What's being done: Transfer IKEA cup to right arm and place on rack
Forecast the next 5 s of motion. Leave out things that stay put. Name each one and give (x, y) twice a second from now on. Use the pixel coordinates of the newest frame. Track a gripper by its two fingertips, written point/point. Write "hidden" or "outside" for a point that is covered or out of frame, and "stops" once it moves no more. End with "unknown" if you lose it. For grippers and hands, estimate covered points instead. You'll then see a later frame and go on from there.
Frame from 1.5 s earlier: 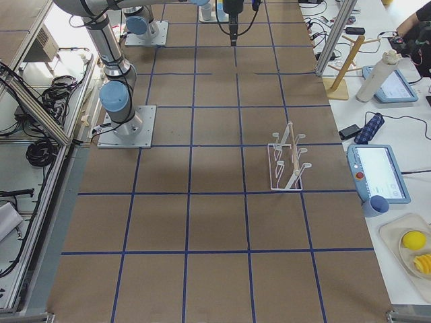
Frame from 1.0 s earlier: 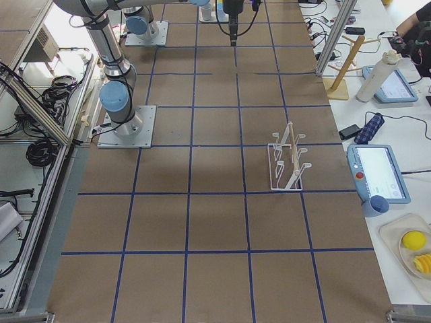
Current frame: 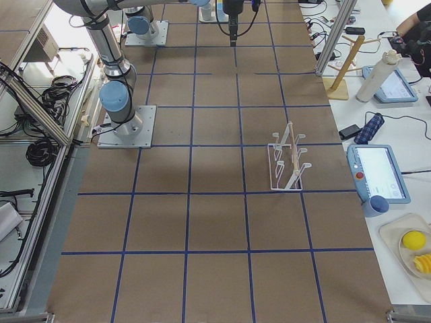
robot's left gripper: outside outside outside outside outside/(224, 4) (226, 4)/(223, 8) (225, 7)/(222, 10) (225, 8)/(224, 8) outside stops
robot's right gripper: (233, 33)/(233, 47) (232, 32)/(234, 45) (235, 39)/(238, 52) (236, 63)/(239, 78) (233, 84)/(237, 103) (237, 81)/(240, 104) (239, 57)/(238, 81) (234, 29)/(230, 52) (226, 0)/(217, 22) outside/(216, 8) outside

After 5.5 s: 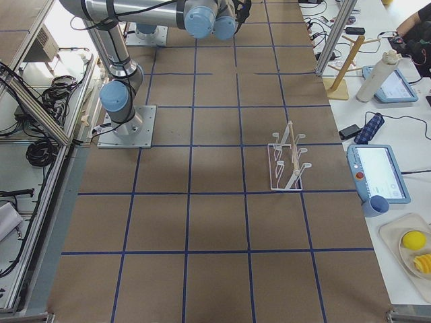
robot's right gripper: outside outside/(223, 4) outside/(226, 7) outside/(225, 9) outside/(228, 9) outside/(228, 8) outside/(228, 7) outside/(230, 3) outside/(231, 3) outside/(232, 2) (231, 2)/(227, 17)

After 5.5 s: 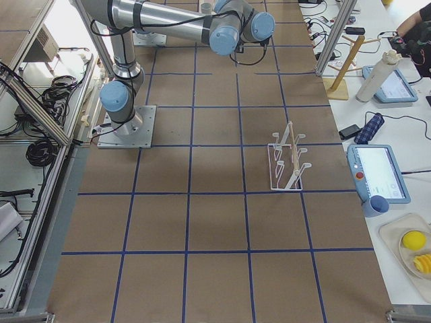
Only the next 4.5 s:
light blue cup: hidden (244, 84) (259, 106) (269, 122) (271, 128) (274, 134) (274, 137) stops
robot's right gripper: (235, 30)/(234, 45) (246, 70)/(248, 83) (261, 100)/(263, 112) (272, 113)/(274, 125) (274, 118)/(276, 130) (275, 124)/(277, 136) (275, 127)/(277, 140) (276, 117)/(279, 134) (265, 81)/(270, 97) (245, 48)/(249, 63)

